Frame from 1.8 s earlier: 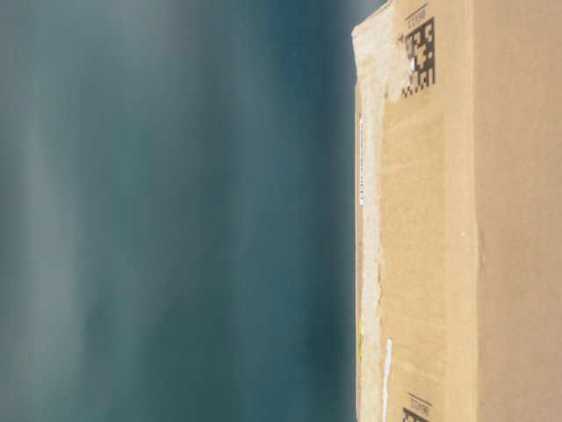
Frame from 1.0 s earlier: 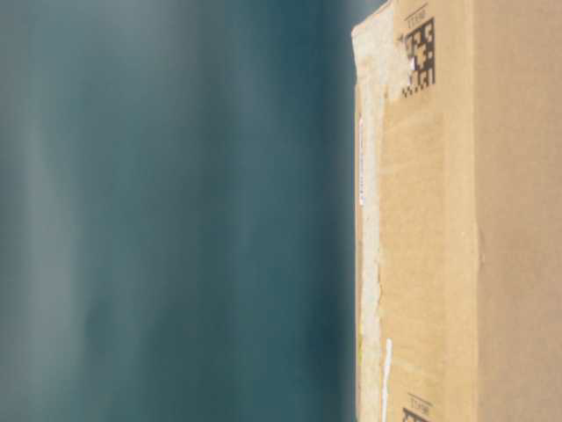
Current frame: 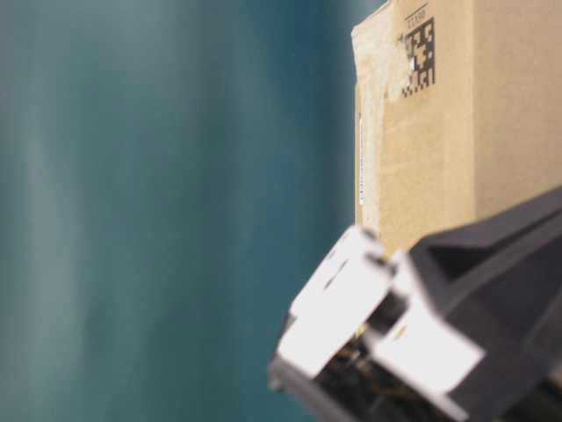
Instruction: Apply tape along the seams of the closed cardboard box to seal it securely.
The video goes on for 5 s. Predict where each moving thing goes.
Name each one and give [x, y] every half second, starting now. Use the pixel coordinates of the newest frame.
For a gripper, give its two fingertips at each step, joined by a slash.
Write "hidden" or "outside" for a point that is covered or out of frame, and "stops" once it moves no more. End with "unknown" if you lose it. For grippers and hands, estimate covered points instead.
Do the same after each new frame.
strip of brown tape: hidden hidden hidden hidden [369, 76] [287, 146] [255, 190] [334, 214] [368, 231] [373, 234] [375, 234]
left gripper: outside outside outside [553, 67]/[560, 72] [331, 126]/[353, 127] [213, 197]/[232, 197] [200, 229]/[213, 229] [287, 261]/[296, 265] [356, 288]/[363, 296] [373, 293]/[379, 303] [379, 293]/[384, 304]

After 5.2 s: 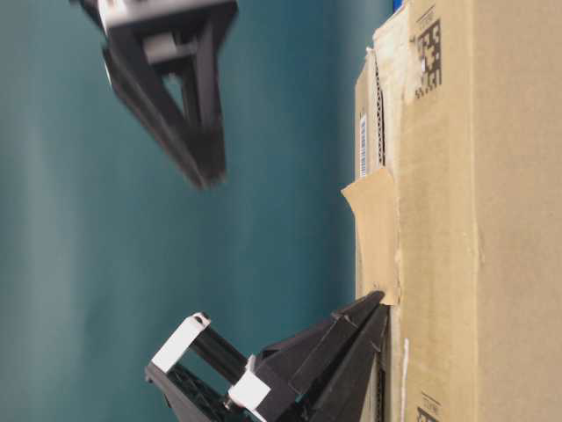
strip of brown tape: [376, 234] [377, 235] [382, 238] [386, 240] [386, 241] [389, 244] [395, 247] [393, 247] [383, 248] stops
left gripper: [381, 294]/[386, 304] [383, 294]/[388, 305] [384, 294]/[391, 305] [385, 295]/[393, 305] [376, 287]/[395, 307] [358, 273]/[399, 314] [348, 265]/[403, 328] [312, 254]/[374, 318] [258, 270]/[301, 300] [299, 267]/[322, 280] [358, 262]/[366, 267]
right gripper: [201, 186]/[218, 182] [283, 251]/[304, 251] [331, 240]/[354, 239] [369, 231]/[394, 229] [370, 230]/[394, 229] [371, 228]/[396, 227] [375, 224]/[400, 222] [374, 217]/[398, 214] [279, 213]/[296, 211] [300, 241]/[313, 238] [348, 269]/[360, 264]

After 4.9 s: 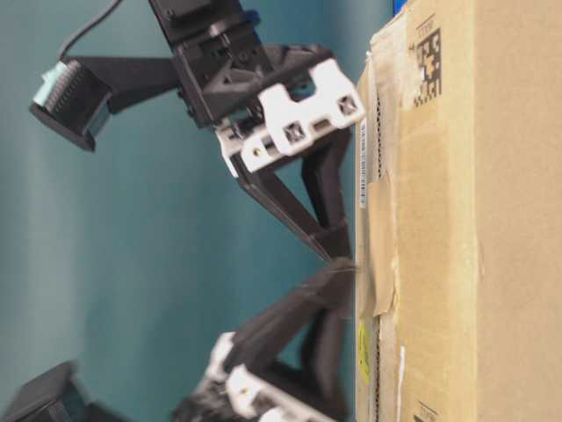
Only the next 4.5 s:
strip of brown tape: [380, 248] [393, 247] [390, 246] [384, 247] [392, 247] [399, 248] [403, 247] [403, 247] [394, 248] [386, 249]
left gripper: [346, 261]/[354, 266] [386, 269]/[395, 281] [382, 295]/[392, 320] [368, 305]/[381, 317] [383, 293]/[396, 304] [398, 282]/[410, 290] [403, 299]/[416, 306] [397, 326]/[411, 334] outside outside
right gripper: [338, 266]/[349, 263] [376, 266]/[389, 259] [386, 228]/[394, 224] [374, 204]/[382, 201] [379, 236]/[388, 232] [385, 268]/[395, 263] [394, 228]/[404, 224] [399, 199]/[409, 194] [278, 97]/[288, 94] [165, 7]/[176, 6]

